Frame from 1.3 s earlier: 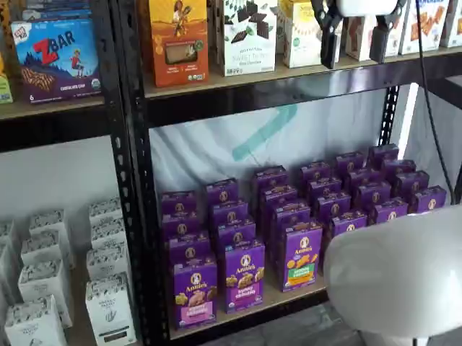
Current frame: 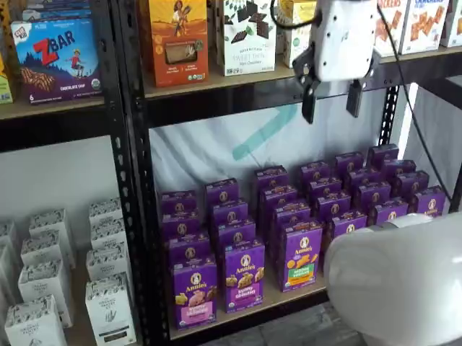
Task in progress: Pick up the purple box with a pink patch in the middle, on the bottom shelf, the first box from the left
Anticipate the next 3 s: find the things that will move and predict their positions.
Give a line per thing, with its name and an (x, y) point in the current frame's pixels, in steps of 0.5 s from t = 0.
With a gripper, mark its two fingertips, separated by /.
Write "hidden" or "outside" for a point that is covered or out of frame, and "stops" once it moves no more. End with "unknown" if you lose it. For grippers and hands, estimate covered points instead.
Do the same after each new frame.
robot gripper: (310, 123)/(354, 117) (294, 163)/(334, 156) (279, 196)/(316, 189) (264, 221)/(299, 213) (248, 237)/(282, 229) (237, 249)/(270, 240) (226, 260)/(260, 251)

